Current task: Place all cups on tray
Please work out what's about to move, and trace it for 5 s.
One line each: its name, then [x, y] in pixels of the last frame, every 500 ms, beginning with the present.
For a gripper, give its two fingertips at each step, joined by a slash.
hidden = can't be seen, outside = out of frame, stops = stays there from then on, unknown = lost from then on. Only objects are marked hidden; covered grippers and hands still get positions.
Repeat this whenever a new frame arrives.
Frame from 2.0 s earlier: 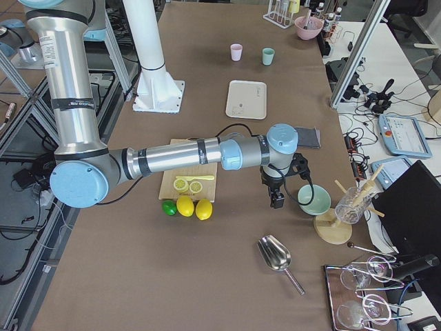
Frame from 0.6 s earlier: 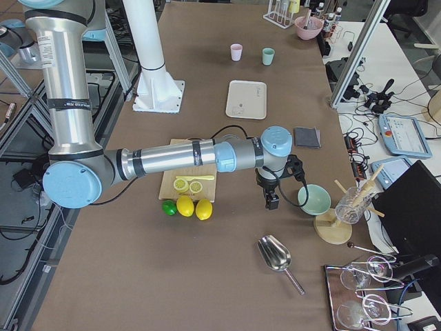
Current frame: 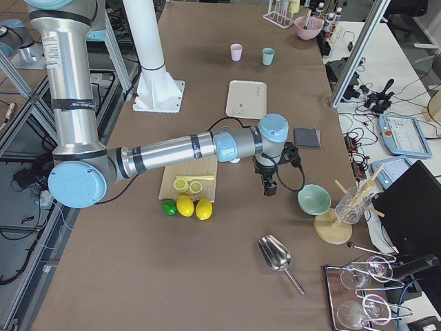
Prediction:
white cup: [235, 152] [235, 152] [235, 153] [234, 153] [234, 146] [233, 127] [232, 108] [233, 104] hidden hidden hidden
pink cup: [236, 52] [236, 52] [236, 52] [236, 52] [236, 52] [236, 53] [235, 53] hidden hidden [240, 78] [240, 80]
left gripper (near arm): [267, 196]/[272, 194] [254, 170]/[258, 170] [247, 166]/[250, 165] [240, 162]/[242, 160] [235, 153]/[237, 149] [234, 132]/[236, 130] [233, 112]/[235, 110] [235, 107]/[238, 106] [249, 122]/[253, 121] [267, 142]/[271, 141] [273, 157]/[276, 155]
right gripper (far arm): outside outside outside outside [243, 34]/[243, 32] [240, 41]/[240, 39] [236, 48]/[236, 45] [240, 54]/[240, 51] [241, 63]/[241, 60] [240, 73]/[240, 70] [240, 76]/[240, 73]

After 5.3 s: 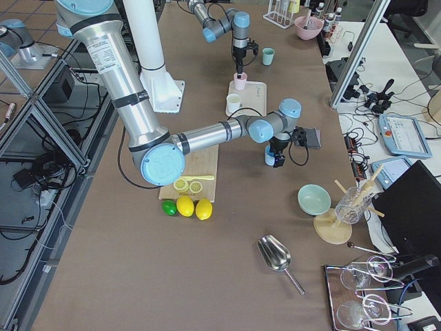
blue cup: [272, 155] [270, 148] [262, 122] [257, 112] [253, 107] [249, 103] [249, 103] hidden hidden hidden hidden
green cup: [268, 57] [268, 57] [268, 57] [269, 57] [270, 57] [271, 57] hidden hidden hidden [258, 83] [258, 83]
left gripper (near arm): [276, 167]/[279, 164] [274, 154]/[277, 152] [264, 127]/[268, 125] [259, 116]/[262, 114] [255, 111]/[258, 108] [253, 108]/[255, 106] [257, 114]/[260, 112] [260, 125]/[263, 124] [263, 136]/[267, 135] [266, 148]/[270, 147] [266, 178]/[271, 177]
right gripper (far arm): [239, 78]/[239, 74] [253, 62]/[253, 60] [261, 50]/[261, 48] [266, 49]/[266, 46] [270, 50]/[270, 48] [271, 53]/[271, 51] [269, 58]/[269, 56] [268, 51]/[268, 48] [268, 43]/[268, 40] [268, 36]/[268, 33] outside

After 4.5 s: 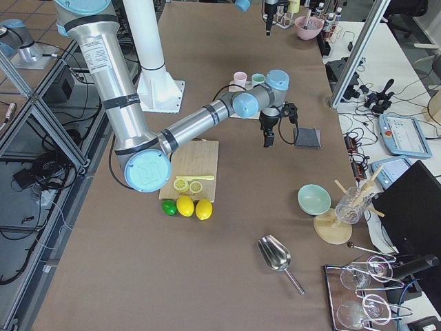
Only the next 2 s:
left gripper (near arm): [266, 147]/[270, 146] [266, 177]/[271, 176] [265, 199]/[270, 198] [263, 206]/[269, 206] [262, 213]/[268, 213]

